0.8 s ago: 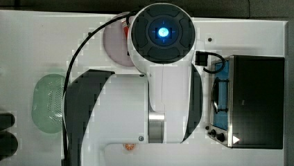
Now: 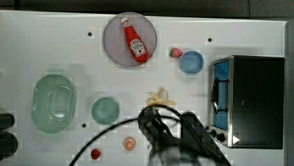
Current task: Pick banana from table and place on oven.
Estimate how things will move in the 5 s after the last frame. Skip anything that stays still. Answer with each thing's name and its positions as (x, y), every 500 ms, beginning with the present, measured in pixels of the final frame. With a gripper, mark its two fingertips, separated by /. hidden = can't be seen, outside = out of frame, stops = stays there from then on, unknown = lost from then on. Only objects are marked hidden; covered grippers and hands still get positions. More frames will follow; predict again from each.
peeled toy banana: (161, 99) (161, 99) (161, 99) (161, 99) (161, 99) (161, 99) (163, 92) (174, 86) (226, 85) (270, 102) (271, 108)
gripper: (177, 148)/(155, 117) (169, 116)/(154, 95) (164, 110)/(152, 93) (169, 103)/(159, 87) (163, 104)/(155, 92) (163, 101)/(158, 93) (165, 99)/(159, 91) (176, 96)/(169, 84) (228, 87)/(220, 76) (285, 109)/(279, 100) (284, 116)/(277, 106)

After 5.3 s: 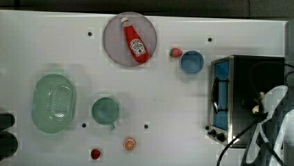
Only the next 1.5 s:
peeled toy banana: (264, 106) (256, 109) hidden hidden
gripper: (283, 115)/(271, 99) (279, 117)/(262, 98) (255, 108)/(232, 86) (173, 100)/(152, 73)

